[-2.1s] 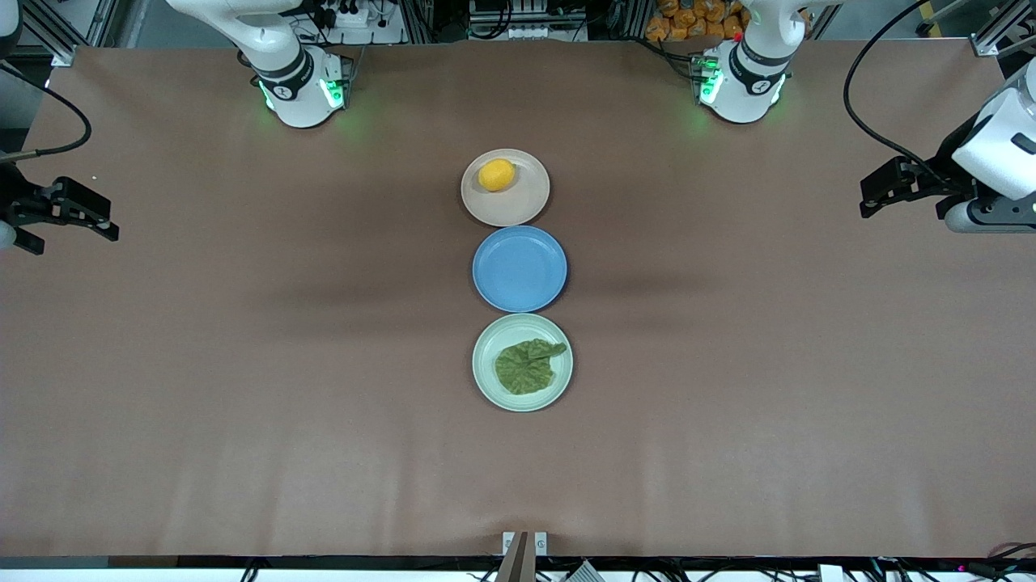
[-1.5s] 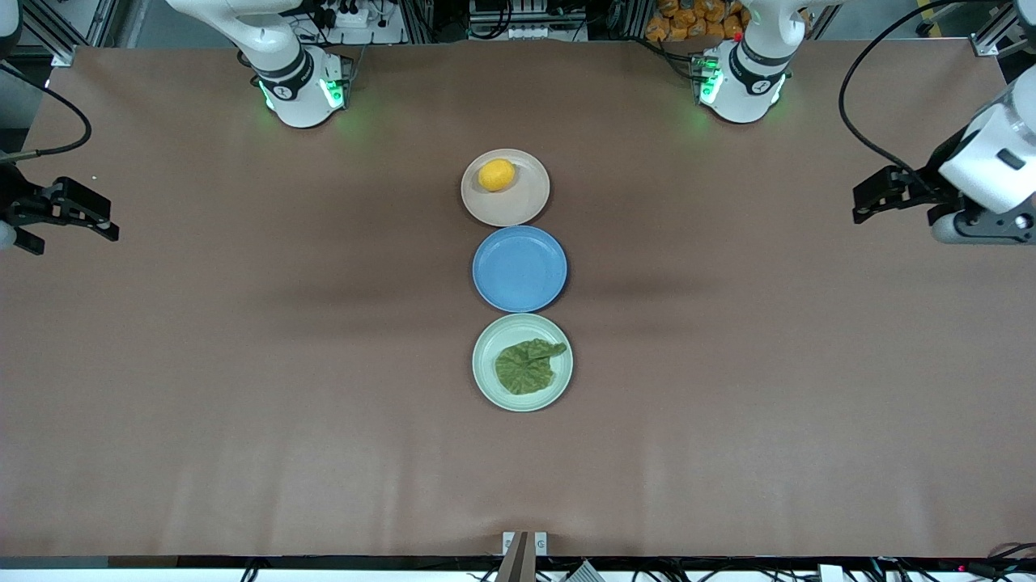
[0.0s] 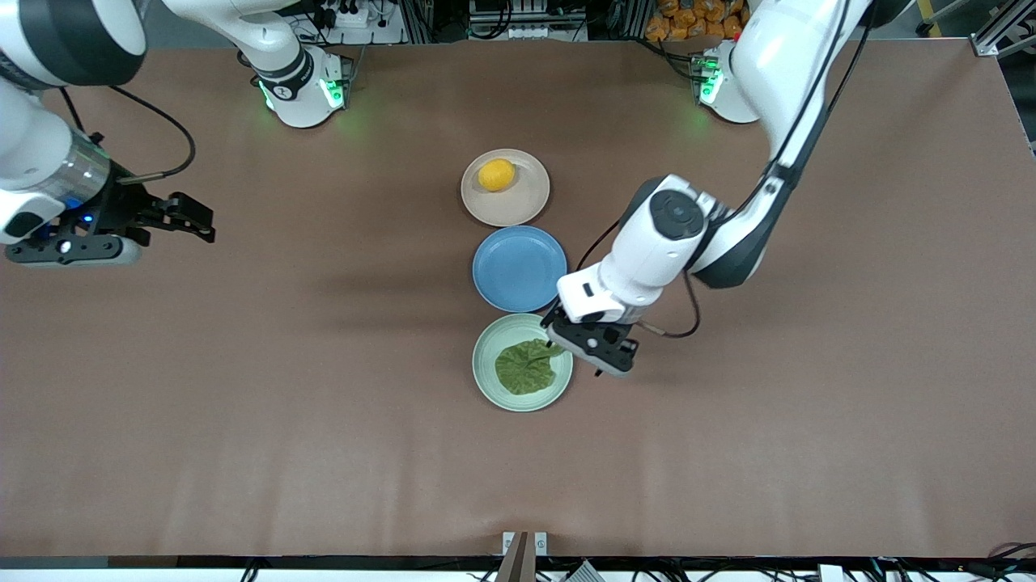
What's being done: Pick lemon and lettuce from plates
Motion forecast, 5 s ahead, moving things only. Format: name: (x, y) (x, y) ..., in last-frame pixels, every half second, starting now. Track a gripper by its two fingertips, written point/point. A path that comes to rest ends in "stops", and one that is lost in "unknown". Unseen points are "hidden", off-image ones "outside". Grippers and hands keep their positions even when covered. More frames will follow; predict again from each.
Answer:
green lettuce leaf: (528, 365) (528, 365) (528, 365) (528, 365) (521, 374) (520, 377) (529, 379) (546, 380) (592, 384) (714, 406) (743, 398)
robot's left gripper: (549, 347)/(594, 373) (521, 350)/(559, 376) (518, 344)/(554, 370) (518, 341)/(552, 366) (525, 352)/(540, 363) (531, 358)/(533, 359) (540, 362)/(541, 362) (564, 366)/(565, 367) (606, 360)/(607, 361) (712, 373)/(714, 374) (768, 375)/(770, 375)
robot's right gripper: (153, 240)/(213, 236) (217, 220)/(273, 222) (305, 188)/(357, 198) (348, 174)/(396, 189) (392, 166)/(432, 187) (428, 158)/(461, 185) (461, 156)/(490, 183) (472, 160)/(498, 187) (476, 167)/(502, 193) (478, 168)/(505, 194) (488, 169)/(509, 188)

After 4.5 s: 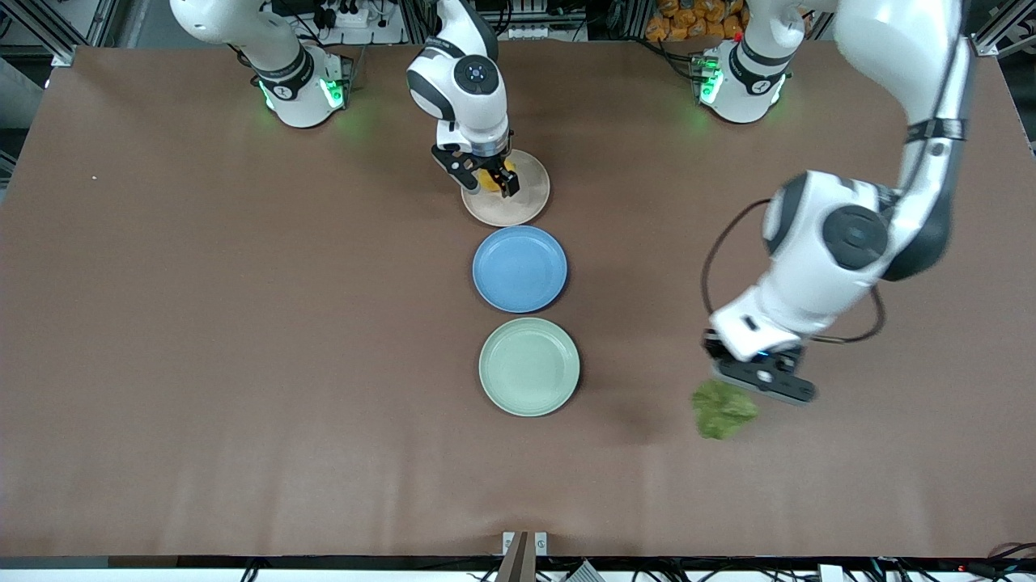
yellow lemon: (497, 175) (500, 177) (503, 183) (488, 199) (435, 231) (361, 266) (278, 297) (224, 321) (226, 328) (242, 324) (249, 324)
green lettuce leaf: (724, 407) (745, 397) stops
robot's left gripper: (722, 375)/(724, 376) (767, 373)/(768, 374) (755, 365)/(764, 367) (731, 362)/(764, 368) (758, 369)/(805, 377) (811, 347)/(869, 358) (847, 296)/(912, 308) (867, 275)/(934, 282) (879, 259)/(947, 260) (889, 231)/(959, 232) (896, 217)/(967, 218)
robot's right gripper: (479, 168)/(505, 193) (489, 170)/(509, 188) (493, 171)/(512, 187) (484, 189)/(506, 207) (419, 224)/(446, 240) (346, 265)/(376, 277) (260, 297)/(293, 303) (205, 323)/(239, 324) (211, 334)/(243, 331) (226, 323)/(257, 320) (223, 322)/(264, 318)

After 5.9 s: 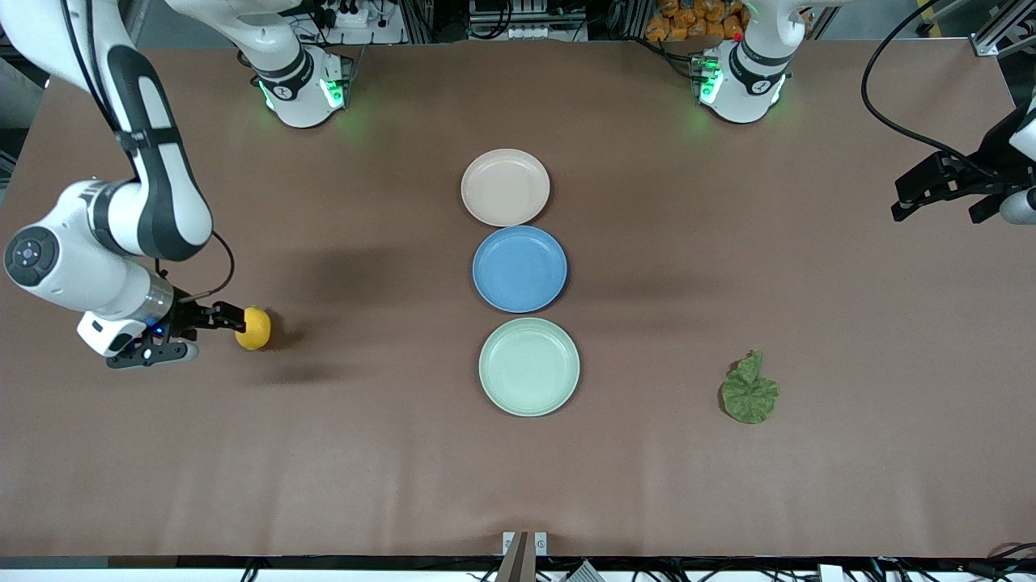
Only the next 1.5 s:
robot's right gripper: (196, 335)/(241, 328) (165, 307)/(216, 301) (120, 286)/(179, 280) (85, 261)/(148, 257)

